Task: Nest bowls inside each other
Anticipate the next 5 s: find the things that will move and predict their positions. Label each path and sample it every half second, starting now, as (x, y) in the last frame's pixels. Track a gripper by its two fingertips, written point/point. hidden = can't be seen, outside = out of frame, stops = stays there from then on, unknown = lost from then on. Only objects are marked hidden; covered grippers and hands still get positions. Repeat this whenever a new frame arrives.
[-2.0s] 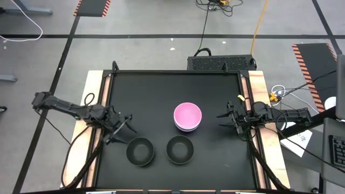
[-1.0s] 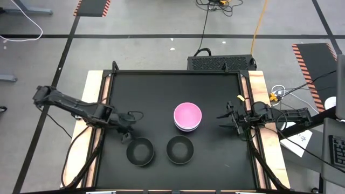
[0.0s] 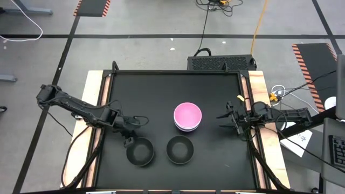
black bowl: (140, 151) (142, 150) (152, 142) (170, 118) (182, 111) (187, 110) (187, 112) (188, 114) (188, 117) (188, 119) (191, 122)
pink and purple bowl stack: (188, 117) (188, 117) (188, 117) (188, 117) (188, 117) (188, 117) (188, 117) (187, 118) (187, 121) (187, 123) (191, 126)
left gripper: (137, 137)/(135, 145) (137, 139)/(136, 143) (149, 129)/(148, 131) (166, 105)/(165, 107) (178, 98)/(177, 101) (182, 98)/(182, 101) (183, 100)/(183, 103) (184, 102)/(184, 106) (184, 106)/(185, 109) (184, 108)/(185, 111) (187, 112)/(187, 115)

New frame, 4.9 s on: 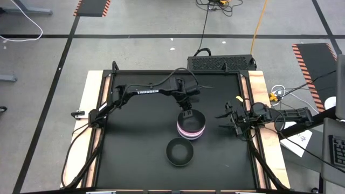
black bowl: (191, 122) (191, 123) (191, 126) (191, 127) (191, 127) (191, 127) (191, 127) (190, 127) stops
black bowl: (180, 152) (179, 153) (178, 155) (178, 156) (178, 156) (178, 156) (178, 156) (178, 156) (177, 157) (177, 158) (176, 160)
pink and purple bowl stack: (191, 126) (191, 127) (191, 129) (190, 129) (190, 129) (190, 129) (190, 130) (189, 130) (189, 130) stops
left gripper: (187, 112)/(187, 115) (187, 114)/(187, 117) (186, 117)/(187, 121) (187, 115)/(188, 124) (183, 112)/(184, 122) (171, 107)/(172, 117) (164, 103)/(164, 113) (163, 101)/(164, 111) (162, 99)/(165, 109) (162, 101)/(165, 111) (162, 104)/(164, 113)
right gripper: (215, 118)/(218, 126) (215, 118)/(218, 126) (215, 118)/(218, 126) (215, 118)/(217, 126) (214, 119)/(216, 127) (208, 119)/(210, 127) (203, 122)/(205, 130) (197, 126)/(200, 134) (192, 131)/(196, 139) (190, 133)/(193, 141) (189, 134)/(192, 142)

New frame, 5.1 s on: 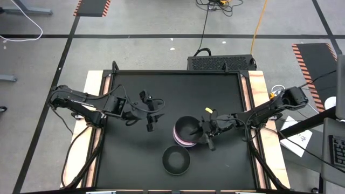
left gripper: (162, 105)/(164, 114) (162, 105)/(165, 114) (162, 106)/(164, 116) (161, 106)/(162, 116) (155, 105)/(155, 116) (141, 106)/(142, 116) (135, 107)/(135, 117) (134, 108)/(135, 118) stops
right gripper: (189, 134)/(192, 142) (187, 136)/(191, 143) (185, 137)/(189, 145) (184, 137)/(188, 145) (186, 136)/(190, 144) (195, 138)/(199, 146) (202, 149)/(208, 157) (196, 160)/(201, 169) (188, 163)/(193, 171) (187, 163)/(192, 171) (185, 164)/(189, 171)

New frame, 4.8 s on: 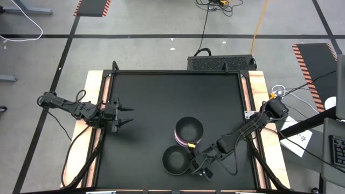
black bowl: (176, 160) (176, 160) (178, 156) (181, 143) (184, 130) (188, 118) (194, 110) (200, 106) (206, 107) (199, 113) (193, 119)
right gripper: (185, 163)/(190, 171) (183, 164)/(188, 171) (184, 163)/(187, 167) (188, 150)/(191, 154) (193, 138)/(195, 141) (197, 126)/(198, 130) (200, 119)/(201, 122) (204, 116)/(205, 119) (208, 119)/(209, 122) (202, 124)/(203, 126) (196, 128)/(197, 131)

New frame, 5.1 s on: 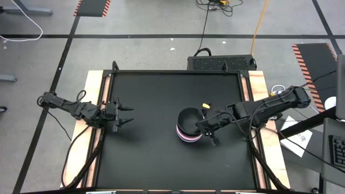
left gripper: (134, 109)/(134, 119) (134, 110)/(134, 119) (134, 110)/(134, 119) (134, 110)/(134, 120) (134, 110)/(134, 120) (133, 108)/(134, 118) (131, 103)/(133, 113) (130, 102)/(132, 112) (130, 105)/(131, 114) (133, 108)/(133, 118) (134, 108)/(134, 117)
right gripper: (195, 129)/(196, 132) (194, 128)/(195, 131) (193, 127)/(194, 130) (192, 127)/(194, 130) (191, 126)/(194, 132) (195, 123)/(198, 131) (204, 117)/(206, 124) (212, 114)/(213, 120) (218, 112)/(218, 118) (216, 112)/(216, 117) (214, 109)/(214, 114)

